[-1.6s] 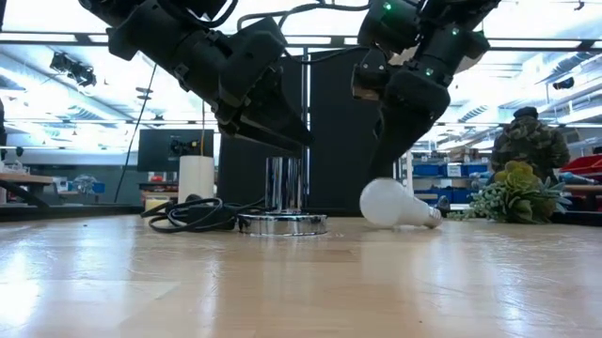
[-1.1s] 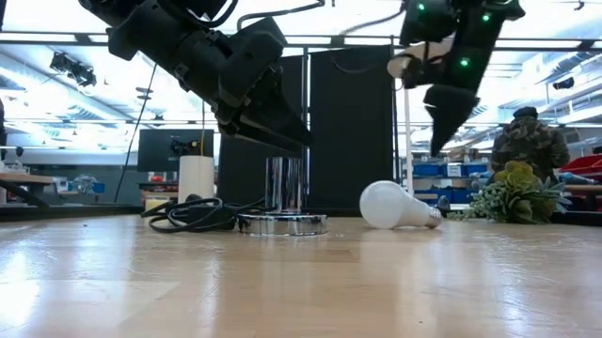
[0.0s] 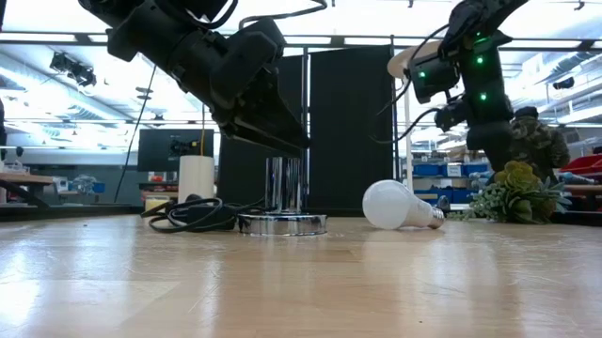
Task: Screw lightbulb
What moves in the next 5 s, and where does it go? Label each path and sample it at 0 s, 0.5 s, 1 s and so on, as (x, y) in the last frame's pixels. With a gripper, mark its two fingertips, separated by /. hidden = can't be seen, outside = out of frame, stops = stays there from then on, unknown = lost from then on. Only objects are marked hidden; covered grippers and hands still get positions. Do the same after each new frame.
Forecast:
succulent plant in black pot: (516, 194) (509, 194) (502, 194) (501, 194) (500, 194) (499, 194) (499, 194) (482, 194) (465, 194) (451, 194) (431, 194)
robot's left gripper: (300, 158)/(310, 153) (297, 163)/(305, 158) (297, 164)/(304, 159) (297, 165)/(304, 160) (297, 164)/(303, 160) (295, 164)/(301, 158) (295, 162)/(297, 156) (295, 162)/(297, 156) (294, 164)/(297, 155) (294, 164)/(296, 154) (290, 168)/(289, 158)
robot's right gripper: (499, 169)/(500, 154) (504, 175)/(509, 163) (489, 178)/(498, 167) (478, 165)/(488, 156) (506, 159)/(517, 149) (519, 155)/(533, 142) (530, 173)/(545, 159) (499, 186)/(515, 178) (480, 186)/(488, 179) (475, 188)/(467, 174) (466, 198)/(458, 186)

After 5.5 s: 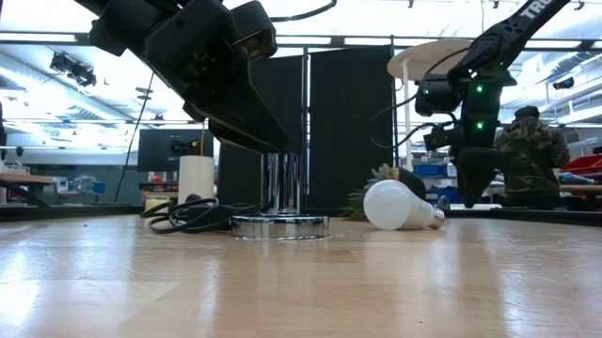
succulent plant in black pot: (392, 194) (392, 194) (392, 194) (392, 194) (378, 193) (369, 192) (369, 192) (369, 192) (369, 192) (377, 194) (380, 194)
robot's right gripper: (468, 207)/(462, 198) (414, 160)/(413, 156) (389, 159)/(397, 153) (399, 170)/(410, 161) (445, 189)/(451, 174) (389, 157)/(394, 148) (380, 170)/(376, 159) (379, 175)/(375, 161) (375, 174)/(374, 164) (411, 193)/(402, 178) (389, 181)/(387, 165)

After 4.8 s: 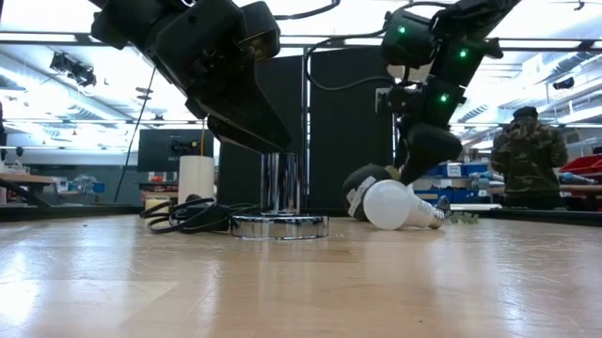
succulent plant in black pot: (384, 194) (373, 194) (373, 194) (365, 194) (356, 194) (347, 193) (325, 190) (314, 188) (305, 190) stops
chrome lamp base: (280, 201) (280, 201) (280, 201) (280, 201) (280, 201) (279, 201) (277, 201) (276, 201) (272, 201) stops
robot's right gripper: (401, 186)/(396, 167) (350, 152)/(362, 145) (350, 179)/(363, 167) (343, 193)/(346, 172) (340, 192)/(344, 171) (339, 192)/(339, 172) (335, 186)/(328, 164) (325, 175)/(311, 158) (299, 128)/(292, 118) (294, 134)/(299, 128) (278, 155)/(282, 149)

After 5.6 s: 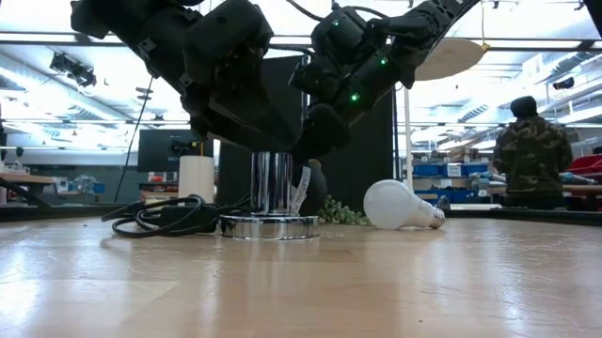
white light bulb: (399, 207) (399, 207) (399, 207) (399, 207) (409, 207) (433, 207) (433, 207) (451, 207) (514, 206) (562, 206) (587, 207)
succulent plant in black pot: (301, 191) (305, 190) (321, 190) (327, 190) (333, 190) (348, 192) (350, 192) (352, 192) (390, 192) (437, 192) (474, 192)
robot's left gripper: (281, 162)/(294, 151) (281, 163)/(294, 151) (281, 164)/(293, 151) (281, 164)/(293, 150) (281, 164)/(293, 150) (281, 164)/(294, 149) (283, 162)/(295, 147) (286, 159)/(298, 142) stops
robot's right gripper: (283, 169)/(285, 163) (311, 195)/(299, 183) (309, 181)/(305, 171) (295, 169)/(288, 159) (298, 181)/(293, 170) (332, 208)/(328, 195) (316, 181)/(314, 171) (309, 175)/(311, 165) (356, 195)/(354, 184) (408, 202)/(403, 192) (447, 197)/(439, 188)

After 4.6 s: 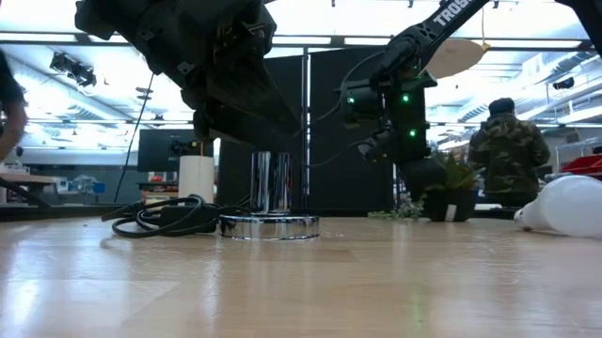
white light bulb: (570, 207) (587, 207) (585, 207) (564, 207) (544, 207) (508, 207) (493, 207) (505, 207) (522, 207) (541, 207) (543, 207)
succulent plant in black pot: (447, 192) (475, 192) (481, 192) stops
robot's right gripper: (416, 201)/(410, 191) (452, 196)/(445, 187) (416, 178)/(414, 169) (470, 139)/(470, 138) (504, 162)/(516, 162) (493, 176)/(516, 178) (475, 180)/(498, 185) (492, 180)/(513, 184) (523, 184)/(543, 184) (509, 193)/(525, 194) (489, 185)/(500, 187)

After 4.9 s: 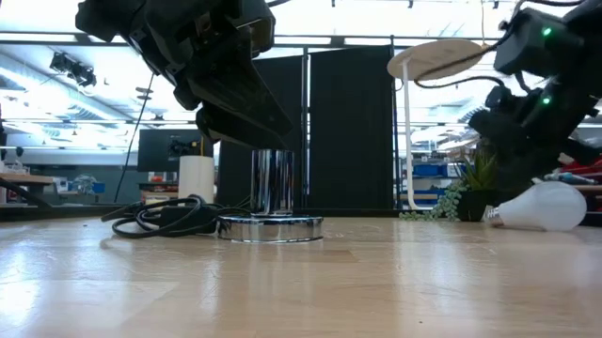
white light bulb: (543, 207) (543, 207) (543, 207) (543, 207) (533, 193) (510, 161) (486, 128) (440, 89) (358, 40) (331, 23) (303, 6)
robot's left gripper: (286, 160)/(291, 141) (286, 160)/(291, 141) (286, 160)/(290, 139) (285, 160)/(289, 138) (285, 160)/(289, 139) (285, 161)/(289, 139) (306, 134)/(312, 115) (320, 57)/(326, 45) (275, 30)/(283, 26) (269, 53)/(281, 59) (270, 37)/(281, 54)
robot's right gripper: (491, 187)/(504, 189) (517, 168)/(524, 169) (527, 192)/(540, 199) (522, 209)/(530, 210) (496, 230)/(509, 223) (492, 229)/(504, 224) (483, 206)/(488, 198) (423, 76)/(411, 95) (341, 45)/(337, 77) outside/(305, 46) outside/(289, 38)

